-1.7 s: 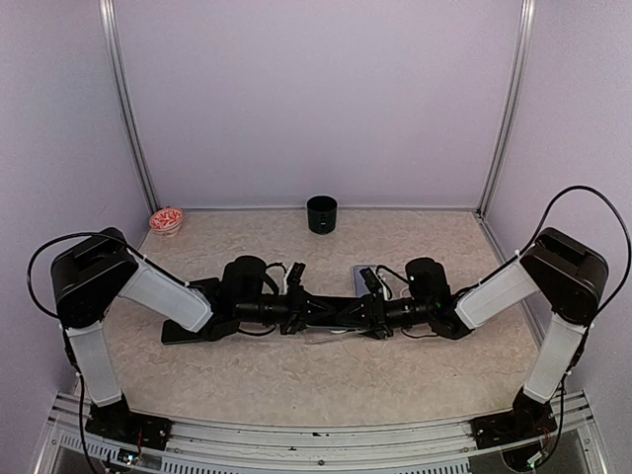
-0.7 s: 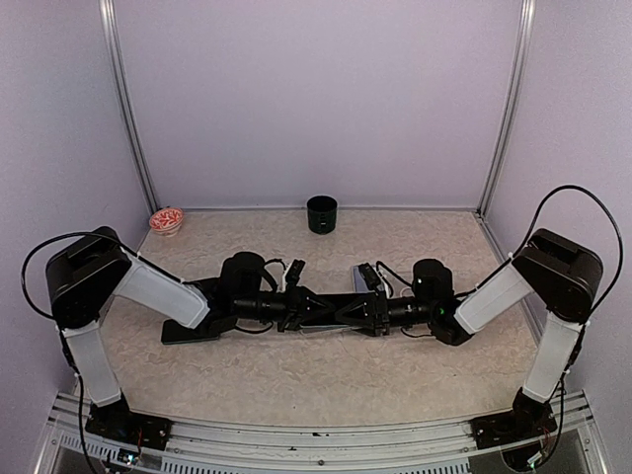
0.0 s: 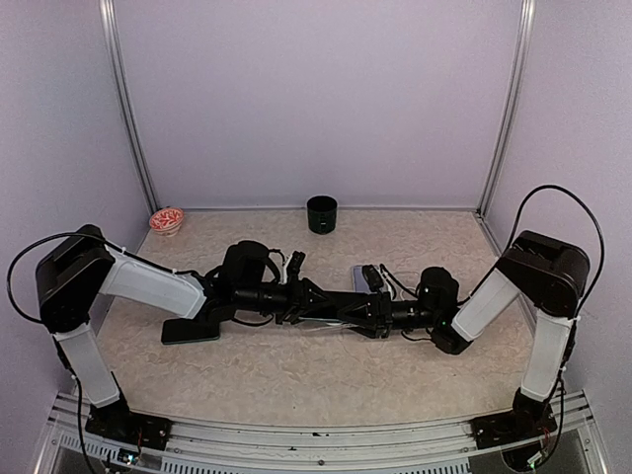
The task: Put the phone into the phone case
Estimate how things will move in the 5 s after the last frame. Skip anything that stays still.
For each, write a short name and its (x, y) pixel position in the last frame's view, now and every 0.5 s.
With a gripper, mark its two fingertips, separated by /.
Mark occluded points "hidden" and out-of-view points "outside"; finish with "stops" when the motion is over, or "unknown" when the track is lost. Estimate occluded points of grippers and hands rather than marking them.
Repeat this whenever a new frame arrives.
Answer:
black phone with silver edge: (335, 306) (335, 301) (337, 298) (340, 296) (340, 294) (342, 290) (342, 290) (342, 296) (342, 301) (344, 308) (345, 313)
clear phone case: (335, 310) (335, 305) (337, 301) (340, 299) (340, 297) (342, 292) (342, 292) (342, 298) (342, 302) (344, 309) (345, 314)
robot's left gripper: (326, 309)/(334, 302) (324, 298)/(334, 290) (323, 296)/(338, 287) (296, 281)/(317, 271) (295, 287)/(310, 276) (311, 286)/(318, 276) (323, 289)/(324, 288) (321, 292)/(323, 292) (321, 298)/(324, 298) (322, 310)/(327, 309) (321, 310)/(329, 307)
robot's right gripper: (338, 315)/(338, 321) (339, 310)/(338, 314) (341, 309)/(340, 312) (346, 308)/(346, 310) (347, 304)/(347, 305) (349, 303)/(348, 303) (350, 302)/(348, 302) (357, 304)/(351, 303) (356, 309)/(352, 309) (353, 303)/(349, 306) (351, 303)/(347, 307)

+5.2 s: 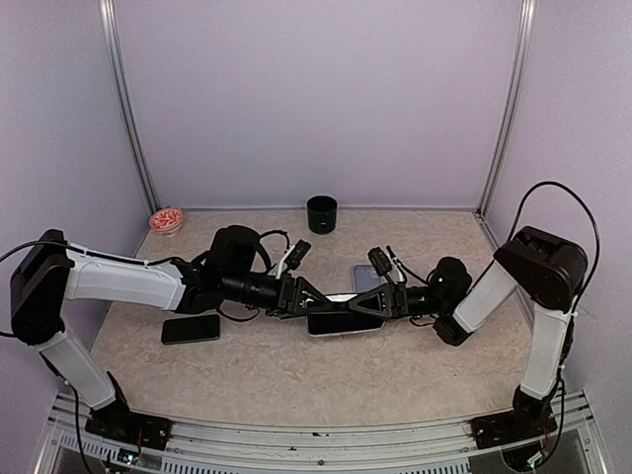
black phone with silver edge: (345, 314) (342, 316) (342, 313) (343, 308) (344, 308) (345, 307) (345, 305) (345, 303) (348, 300) (351, 292) (352, 291)
clear phone case: (345, 315) (342, 318) (342, 314) (343, 309) (344, 309) (345, 308) (345, 306) (345, 304) (348, 300) (351, 292) (352, 291)
robot's left gripper: (322, 309)/(331, 306) (321, 311)/(330, 306) (316, 306)/(323, 298) (318, 300)/(320, 295) (318, 298)/(319, 295) (319, 296)/(320, 294) (317, 290)/(320, 289) (314, 289)/(320, 287) (297, 288)/(307, 280) (314, 299)/(322, 295) (322, 300)/(327, 298)
robot's right gripper: (349, 305)/(346, 308) (346, 311)/(345, 313) (347, 306)/(345, 308) (349, 301)/(347, 303) (349, 299)/(347, 302) (353, 294)/(347, 297) (351, 297)/(348, 298) (351, 296)/(350, 296) (353, 292)/(352, 293) (357, 281)/(356, 281) (357, 283)/(356, 282)

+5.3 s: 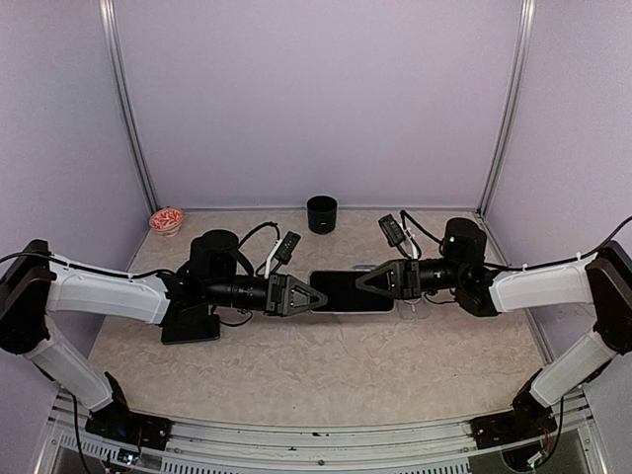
black phone with silver edge: (352, 291) (353, 287) (354, 286) (355, 290) (349, 292) (337, 283) (320, 272) (297, 262) (276, 252) (262, 241) (252, 238)
clear phone case: (352, 291) (353, 288) (354, 287) (355, 291) (349, 292) (337, 284) (320, 273) (297, 263) (276, 253) (262, 242) (252, 239)
robot's left gripper: (323, 302)/(327, 301) (325, 300)/(326, 300) (323, 298)/(328, 296) (325, 293)/(327, 293) (322, 295)/(323, 295) (312, 287)/(313, 287) (296, 277)/(297, 276) (279, 268)/(281, 266) (261, 261)/(263, 259) (250, 244)/(251, 242) (243, 240)/(244, 238)
robot's right gripper: (357, 282)/(356, 282) (359, 279)/(358, 279) (359, 277)/(359, 276) (360, 282)/(359, 282) (366, 288)/(360, 281) (385, 264)/(385, 257) (384, 265)/(387, 260) (383, 267)/(389, 263) (383, 268)/(390, 266) (384, 269)/(394, 267) (386, 270)/(396, 268)

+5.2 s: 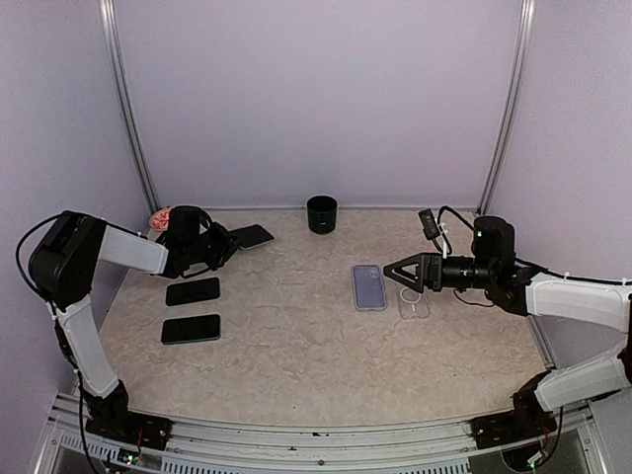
black phone with silver edge: (248, 237) (231, 232) (222, 233) (226, 237) (227, 244) stops
clear phone case: (248, 238) (231, 233) (222, 234) (226, 238) (227, 245) stops
all-black phone: (193, 291) (193, 291) (193, 291) (193, 291) (193, 291) (193, 291) (193, 291) (193, 291) (193, 291) (196, 291) (213, 287)
robot's left gripper: (239, 242)/(240, 240) (227, 236)/(228, 233) (218, 238)/(219, 235) (222, 249)/(224, 237) (223, 262)/(227, 243) (218, 262)/(223, 230) (190, 251)/(206, 219) (157, 284)/(179, 255) (154, 295)/(177, 269) (165, 293)/(188, 269) (186, 289)/(211, 268)
robot's right gripper: (386, 270)/(396, 268) (386, 272)/(396, 271) (386, 272)/(396, 271) (385, 273)/(396, 272) (385, 274)/(396, 273) (385, 274)/(396, 273) (385, 274)/(396, 274) (384, 276)/(395, 275) (378, 280)/(389, 279) (371, 274)/(383, 274) (345, 278)/(361, 278)

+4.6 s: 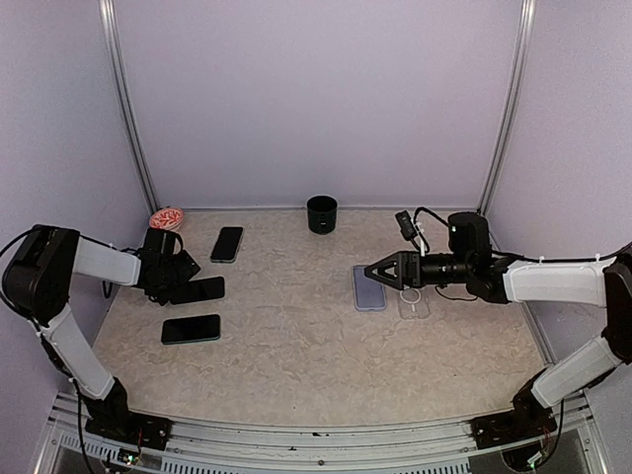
all-black phone: (197, 290) (217, 286) (244, 284) (267, 285) (287, 287) (291, 287) (295, 287) (299, 286) (298, 286) (296, 290) (300, 293)
robot's left gripper: (169, 291)/(193, 268) (190, 286)/(215, 265) (218, 279)/(246, 262) (240, 280)/(268, 265) (258, 286)/(286, 271) (264, 286)/(291, 272) (269, 285)/(295, 272) (271, 284)/(295, 271) (271, 283)/(295, 271) (271, 283)/(294, 271) (272, 289)/(294, 275)
robot's right gripper: (365, 272)/(378, 272) (338, 278)/(356, 279) (324, 277)/(347, 280) (318, 282)/(343, 290) (310, 275)/(334, 285) (308, 279)/(331, 292) (309, 272)/(330, 289) (312, 268)/(329, 288) (313, 272)/(328, 289) (309, 286)/(326, 297) (311, 283)/(332, 299)

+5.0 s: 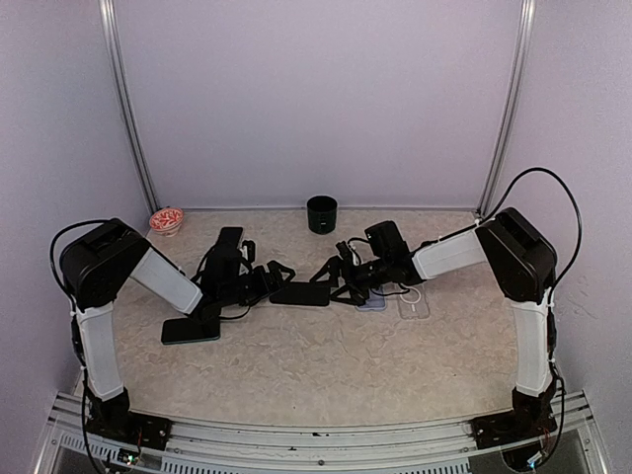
robot's left gripper: (272, 288)/(294, 275) (273, 291)/(294, 277) (272, 292)/(294, 278) (271, 295)/(293, 281) (252, 281)/(278, 269) (241, 274)/(267, 261) (236, 272)/(261, 259) (232, 273)/(258, 260) (233, 274)/(258, 260) (231, 276)/(256, 263) (236, 279)/(260, 265)
robot's right gripper: (311, 283)/(331, 298) (312, 277)/(335, 296) (314, 274)/(338, 293) (310, 275)/(333, 294) (321, 258)/(346, 248) (332, 294)/(340, 262) (322, 302)/(323, 270) (320, 309)/(319, 281) (319, 308)/(319, 285) (318, 306)/(318, 285) (323, 315)/(324, 292)

